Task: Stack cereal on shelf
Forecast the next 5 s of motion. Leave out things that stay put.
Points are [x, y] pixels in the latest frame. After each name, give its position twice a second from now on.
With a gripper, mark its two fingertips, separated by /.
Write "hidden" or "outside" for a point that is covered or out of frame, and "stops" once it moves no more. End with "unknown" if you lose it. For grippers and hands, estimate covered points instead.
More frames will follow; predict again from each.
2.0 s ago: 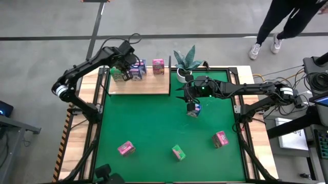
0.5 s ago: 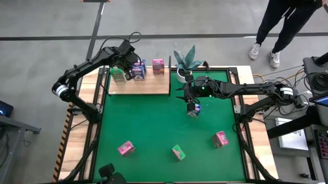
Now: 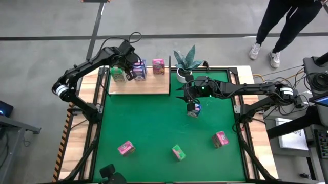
blue cereal box: [194, 110] [194, 110] [194, 110] [194, 110] [194, 110] [194, 110] [194, 110] [194, 110] [194, 110] [191, 109] [179, 103]
robot's left gripper: [132, 68]/[132, 68] [133, 68]/[133, 68] [133, 68]/[133, 68] [136, 71]/[136, 71] [148, 92]/[148, 92] [147, 95]/[147, 95] [148, 95]/[148, 95] [148, 95]/[148, 95] [148, 95]/[148, 95] [148, 94]/[148, 94] [148, 92]/[148, 92]
robot's right gripper: [175, 96]/[175, 91] [175, 96]/[175, 91] [175, 96]/[175, 91] [175, 98]/[174, 93] [178, 106]/[179, 101] [190, 110]/[191, 103] [195, 111]/[197, 103] [194, 112]/[196, 105] [194, 111]/[196, 105] [193, 110]/[194, 105] [184, 104]/[185, 99]

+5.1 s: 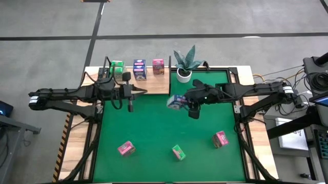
blue cereal box: [176, 102] [166, 95] [155, 88] [147, 82] [146, 83] [145, 83] [144, 83] [143, 82] [140, 81] stops
robot's left gripper: [147, 91]/[147, 91] [141, 86]/[141, 86] [136, 85]/[136, 85] [136, 85]/[136, 85] [136, 85]/[136, 85] [137, 86]/[137, 86] stops
robot's right gripper: [181, 102]/[182, 98] [165, 98]/[165, 93] [153, 90]/[153, 85] [148, 83]/[148, 78] [148, 83]/[148, 78] [147, 83]/[147, 76] [152, 83]/[152, 76] [150, 81]/[150, 81] [148, 81]/[148, 81] [145, 82]/[145, 82] [145, 80]/[145, 80]

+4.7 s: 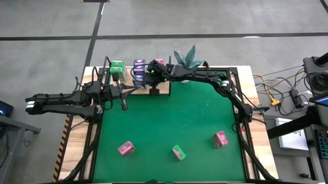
robot's left gripper: [139, 87]/[139, 87] [139, 87]/[139, 87] [139, 87]/[139, 87] [139, 87]/[139, 87] [139, 87]/[139, 87] [139, 87]/[139, 87] [139, 87]/[139, 87] [129, 77]/[129, 77] [131, 82]/[131, 82] stops
robot's right gripper: [145, 82]/[145, 81] [145, 81]/[145, 80] [144, 80]/[144, 80] [141, 76]/[141, 76] [137, 76]/[137, 76] [138, 78]/[138, 78] [138, 77]/[138, 77] [144, 79]/[144, 79] [155, 90]/[155, 90] [162, 93]/[162, 93] [162, 94]/[162, 94]

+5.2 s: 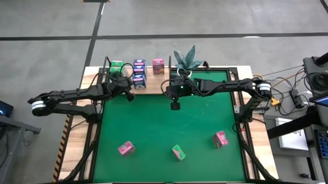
robot's left gripper: [132, 82]/[132, 82] [133, 87]/[133, 87] [135, 84]/[135, 84] [136, 85]/[136, 85] [139, 95]/[139, 95] [139, 118]/[139, 118] [134, 137]/[134, 138] [126, 146]/[131, 152] [122, 140]/[129, 150] [124, 141]/[131, 151] [124, 145]/[130, 155]
robot's right gripper: [162, 94]/[162, 94] [161, 93]/[161, 93] [160, 93]/[160, 93] [161, 93]/[161, 93] [160, 98]/[160, 98] [160, 98]/[160, 98] [159, 99]/[159, 99] [159, 105]/[159, 105] stops

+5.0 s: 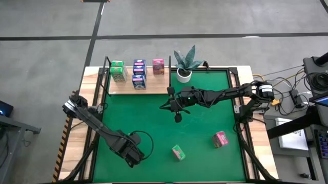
robot's left gripper: [124, 145]/[130, 155] [124, 148]/[128, 155] [125, 149]/[128, 155] [140, 135]/[141, 142] [147, 103]/[146, 109] [152, 83]/[151, 89] [152, 74]/[152, 79] [154, 74]/[154, 79] [154, 75]/[154, 80] [155, 74]/[155, 81] [156, 73]/[156, 80]
robot's right gripper: [159, 108]/[159, 108] [159, 108]/[159, 108] [159, 108]/[159, 107] [168, 107]/[168, 107] [176, 109]/[176, 109] [177, 112]/[177, 112] stops

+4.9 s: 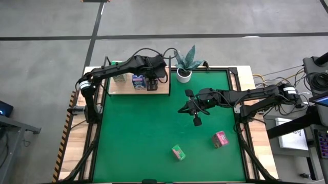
robot's left gripper: [156, 73]/[156, 80] [153, 72]/[152, 79] [153, 77]/[153, 77] [155, 76]/[155, 76] [158, 72]/[158, 72] [154, 74]/[154, 74] [154, 80]/[154, 80] [153, 76]/[153, 76] [153, 75]/[153, 75] [149, 72]/[149, 72] [150, 72]/[150, 72]

